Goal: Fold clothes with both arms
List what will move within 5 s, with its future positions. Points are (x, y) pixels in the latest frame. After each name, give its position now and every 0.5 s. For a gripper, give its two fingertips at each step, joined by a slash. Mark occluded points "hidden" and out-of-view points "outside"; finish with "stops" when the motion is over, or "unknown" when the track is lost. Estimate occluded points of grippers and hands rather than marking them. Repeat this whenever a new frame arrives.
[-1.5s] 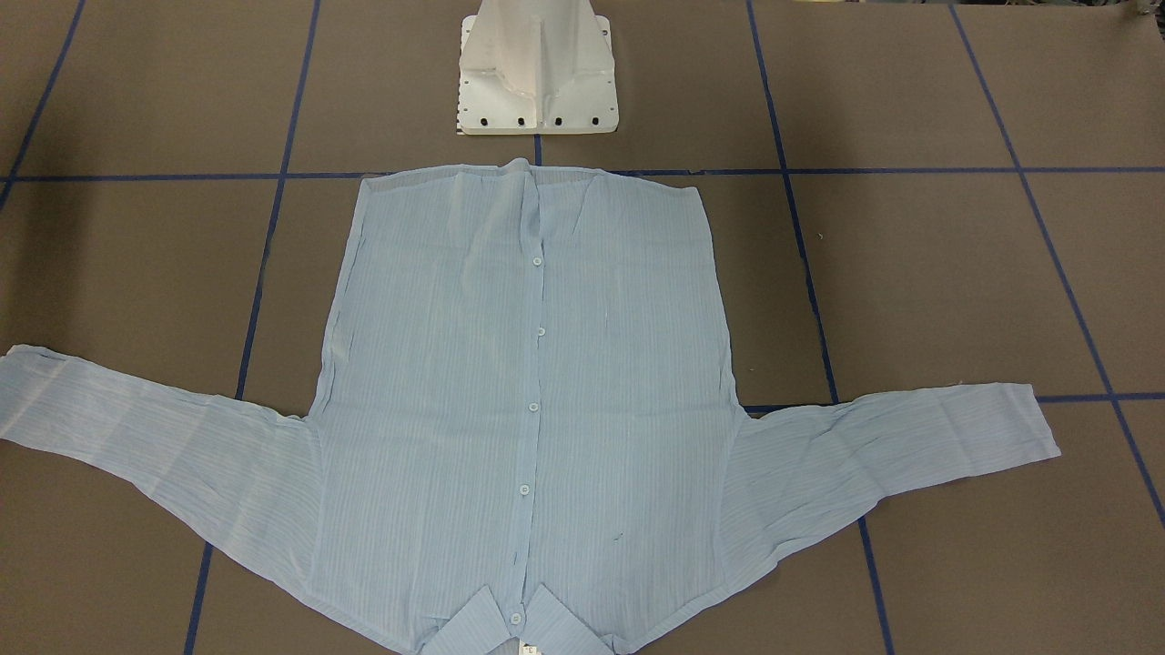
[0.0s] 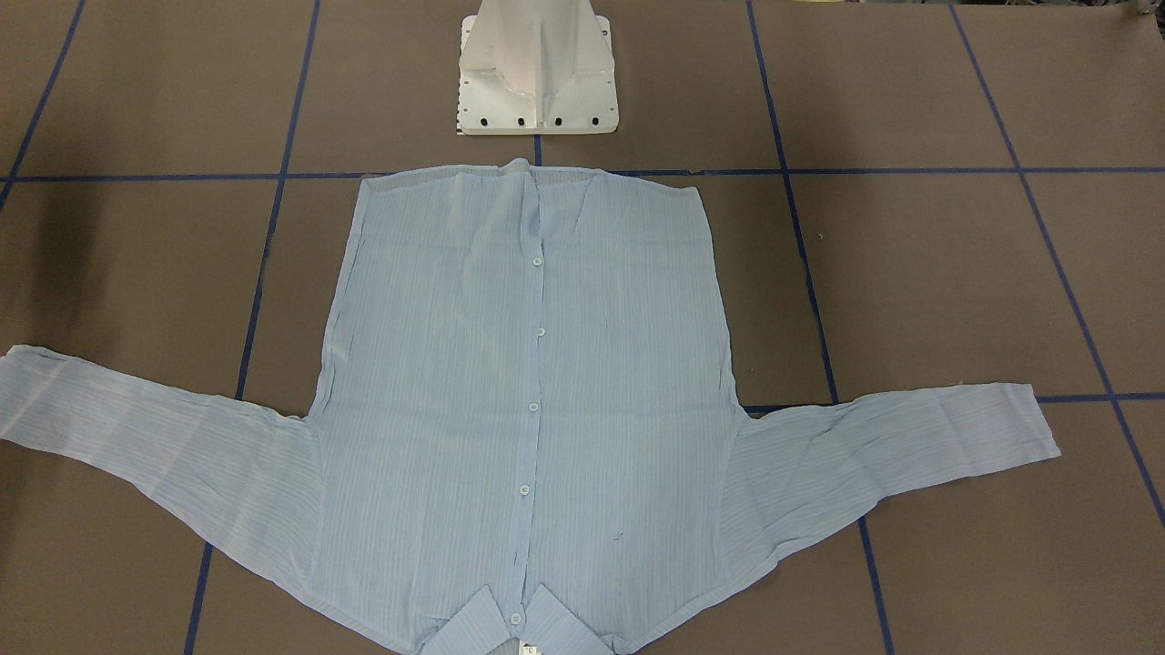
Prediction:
light blue button-up shirt: (524, 422) (524, 422) (524, 422) (524, 422) (524, 422) (524, 422) (524, 422) (543, 423) (561, 424) (566, 423) (571, 422)
robot's right gripper: outside (18, 364)/outside (37, 368)/outside (38, 373)/outside (34, 371)/outside (21, 366)/(17, 364) (45, 374)/(44, 374) (195, 420)/(193, 419) (396, 447)/(395, 446) (549, 417)/(547, 417) (584, 411)/(582, 410)

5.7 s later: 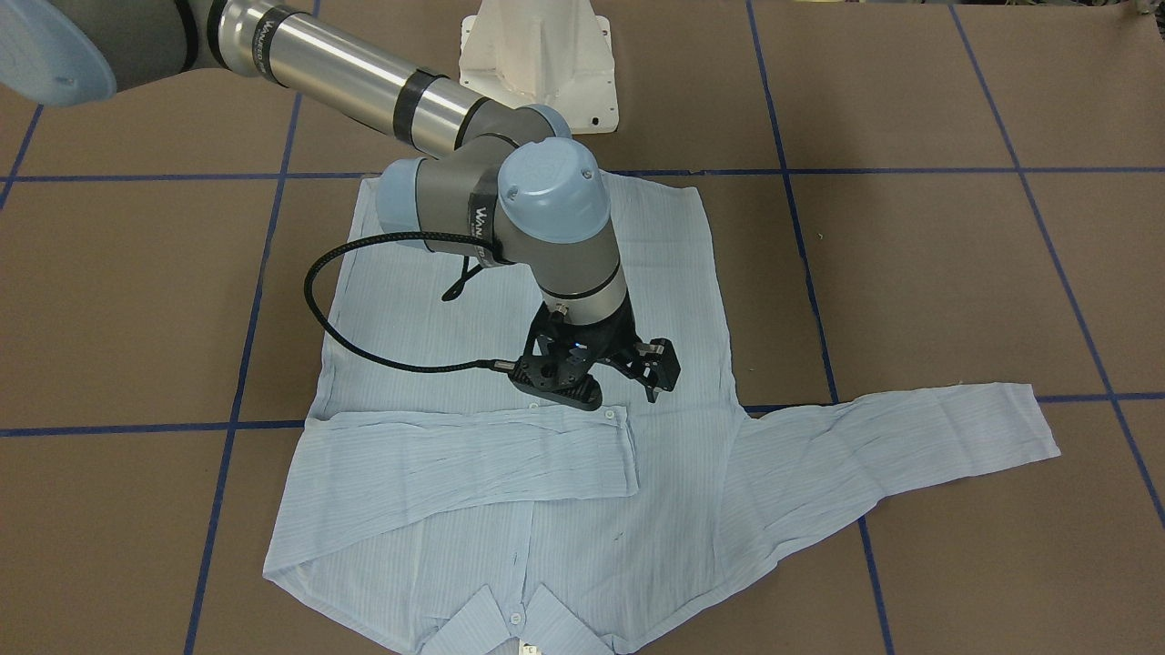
robot's left gripper: outside outside/(1148, 256) (1126, 341)/(1063, 335) (1064, 378)/(1006, 373) (1035, 380)/(985, 375) (1029, 381)/(993, 378) (1052, 394)/(1014, 391) (1061, 397)/(1023, 395) (1053, 394)/(1017, 394) stops
robot's right gripper: (646, 397)/(583, 380) (505, 378)/(443, 356) (366, 350)/(309, 329) (300, 345)/(243, 325) (295, 347)/(239, 327) stops

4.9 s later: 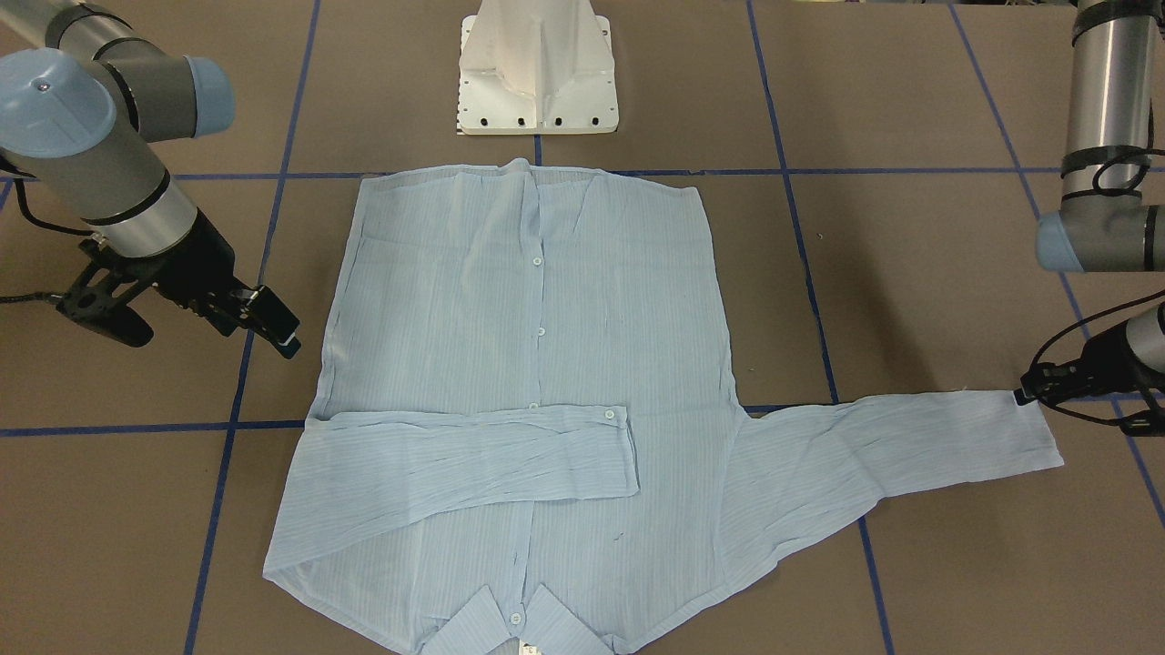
light blue button-up shirt: (572, 422) (572, 422) (572, 422) (572, 422) (572, 422) (570, 422) (551, 421) (533, 421) (518, 420) stops
robot's left gripper: (1048, 400)/(1015, 399) (1044, 400)/(1017, 400) (1043, 400)/(1016, 399) (1042, 399)/(1016, 399) (1032, 400)/(1020, 400) (998, 397)/(998, 397) (855, 399)/(855, 399) (585, 367)/(584, 367) (429, 339)/(428, 339) (401, 324)/(401, 324) (403, 313)/(369, 315)
robot's right gripper: (293, 352)/(236, 332) (293, 352)/(236, 331) (292, 352)/(235, 332) (292, 352)/(235, 332) (291, 352)/(234, 332) (291, 351)/(235, 331) (273, 354)/(215, 335) (219, 362)/(159, 343) (196, 364)/(135, 344) stops

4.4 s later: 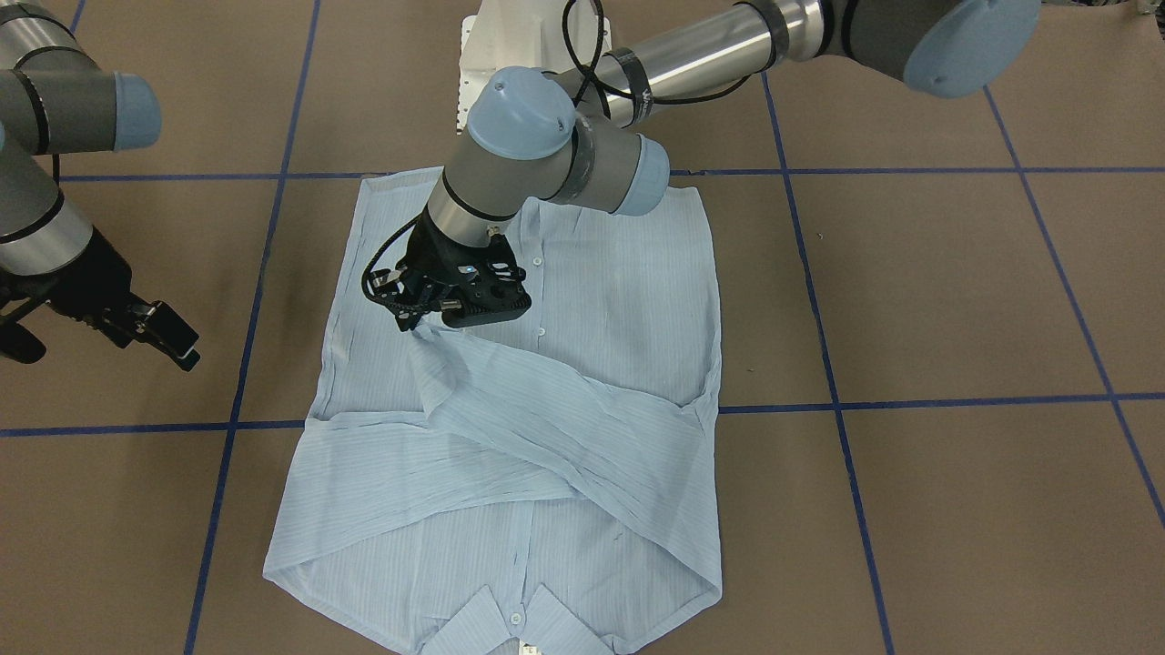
robot's left gripper: (404, 326)/(404, 326) (400, 318)/(381, 320) (451, 278)/(389, 279) (581, 246)/(524, 237) (619, 242)/(561, 230) (627, 242)/(569, 230) (630, 246)/(573, 234) (634, 246)/(578, 236) (638, 248)/(583, 237) (650, 244)/(596, 237) (690, 187)/(646, 188)
robot's right gripper: (192, 363)/(132, 343) (194, 361)/(134, 341) (250, 308)/(193, 290) (368, 220)/(322, 199) (393, 193)/(355, 170) (385, 197)/(349, 173) (386, 196)/(352, 174) (379, 192)/(363, 182) (372, 187)/(372, 187) (366, 185)/(366, 184) (342, 166)/(342, 166)

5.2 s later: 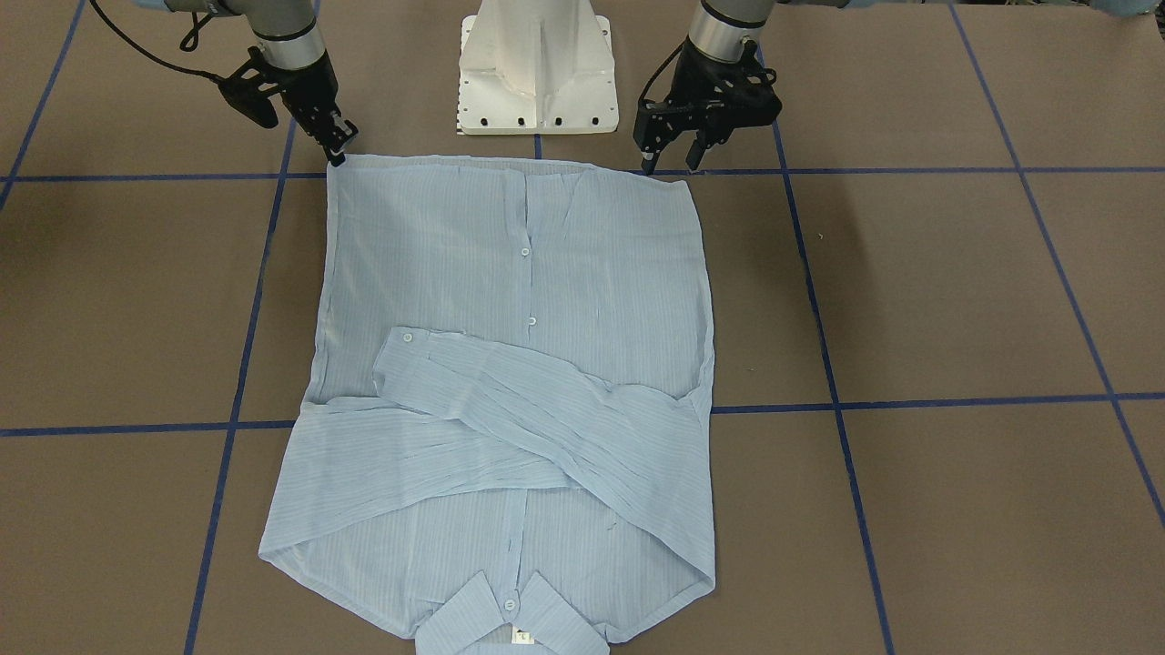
light blue button-up shirt: (504, 408) (501, 406) (498, 404) (495, 402) (495, 402) (495, 402) (492, 393) (488, 381) (486, 383) (486, 392) (486, 411)
robot's left gripper: (687, 168)/(646, 172) (684, 149)/(649, 158) (687, 160)/(655, 169) (682, 169)/(655, 178) (680, 174)/(655, 183) (674, 180)/(655, 187) (662, 181)/(662, 181) (653, 144)/(653, 144) (642, 90)/(642, 90) (658, 178)/(658, 178) (666, 335)/(666, 335)
robot's right gripper: (339, 164)/(338, 164) (330, 163)/(330, 163) (325, 163)/(325, 162) (324, 163)/(324, 163) (324, 163)/(324, 163) (325, 163)/(324, 163) (324, 163)/(324, 163) (320, 142)/(320, 142) (302, 121)/(302, 121) (270, 194)/(269, 194) (252, 321)/(252, 321)

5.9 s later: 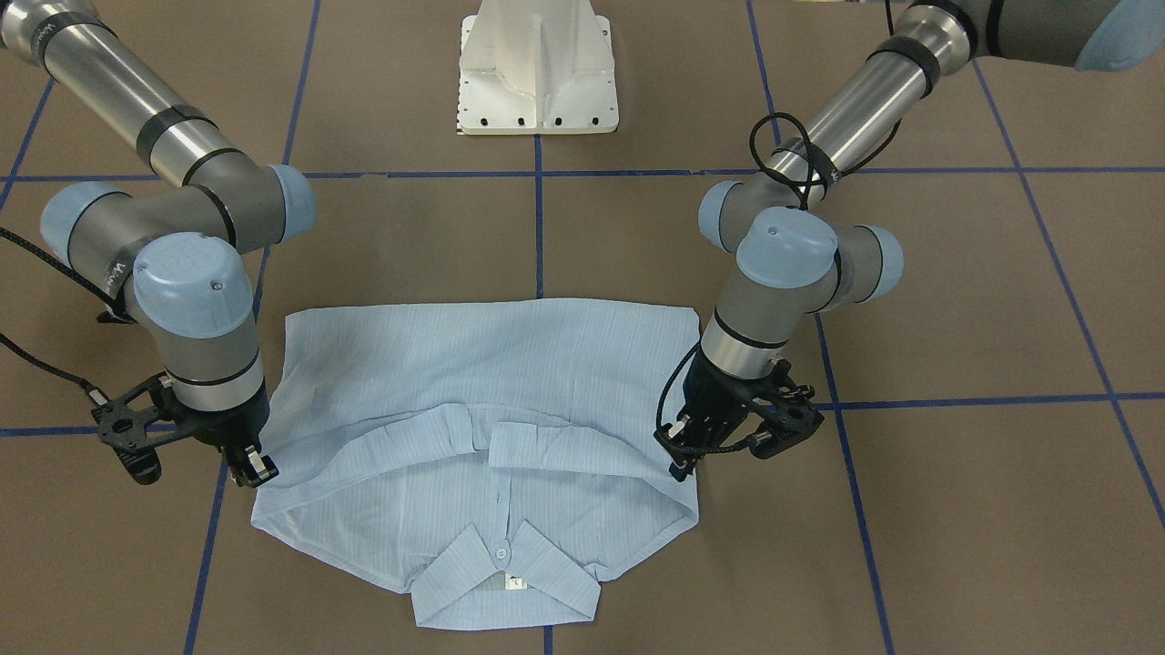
robot's left gripper: (678, 476)/(678, 476) (689, 495)/(689, 495) (694, 499)/(693, 499) (706, 501)/(703, 503) (740, 487)/(722, 495) stops
robot's right gripper: (246, 476)/(246, 476) (241, 499)/(240, 498) (240, 500)/(239, 499) (263, 516)/(240, 487) (280, 440)/(240, 397) (304, 364)/(269, 325) (314, 353)/(286, 320) (309, 342)/(295, 325) (298, 324)/(298, 324) (299, 306)/(299, 306) (305, 318)/(297, 305)

